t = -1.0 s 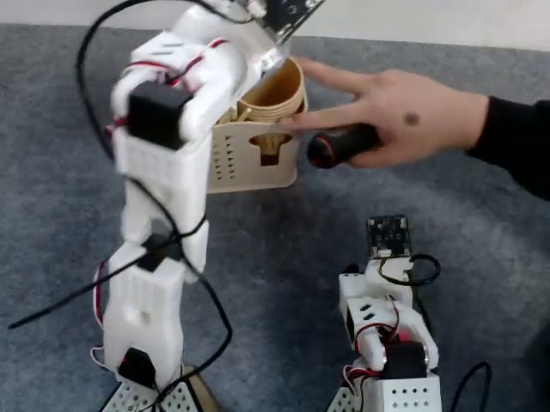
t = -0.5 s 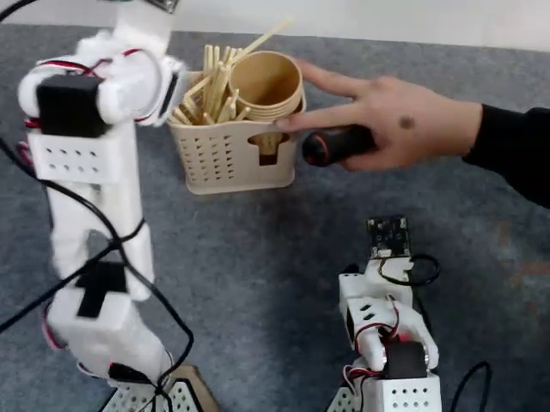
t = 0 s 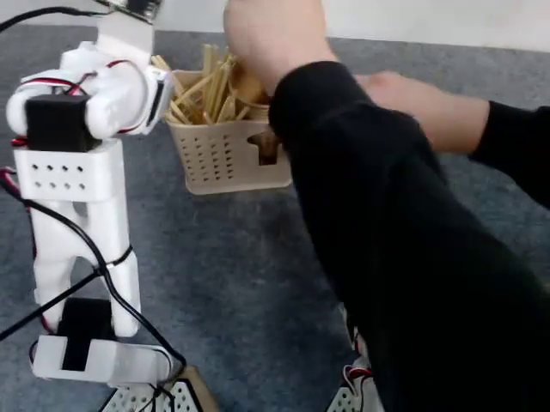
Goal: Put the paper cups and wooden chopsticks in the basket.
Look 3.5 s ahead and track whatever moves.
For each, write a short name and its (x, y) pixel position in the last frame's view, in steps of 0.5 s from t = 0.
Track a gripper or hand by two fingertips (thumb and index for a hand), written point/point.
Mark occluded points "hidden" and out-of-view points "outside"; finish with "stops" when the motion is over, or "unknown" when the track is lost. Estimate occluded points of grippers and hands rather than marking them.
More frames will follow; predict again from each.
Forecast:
wooden chopstick: (228, 67) (219, 76) (217, 93) stops
left gripper: (148, 107)/(127, 101) (162, 112)/(142, 105) (137, 137)/(119, 134) (133, 221)/(116, 219) (150, 255)/(137, 253) (153, 267)/(142, 265) (154, 270)/(143, 268) (155, 273)/(144, 271)
right gripper: (385, 276)/(351, 268) (385, 276)/(351, 268) (385, 276)/(351, 268) (385, 276)/(352, 268) (384, 278)/(354, 274) (381, 284)/(368, 284) stops
hand on the left: (245, 47)/(253, 36) (225, 36)/(194, 9) outside outside outside outside outside outside

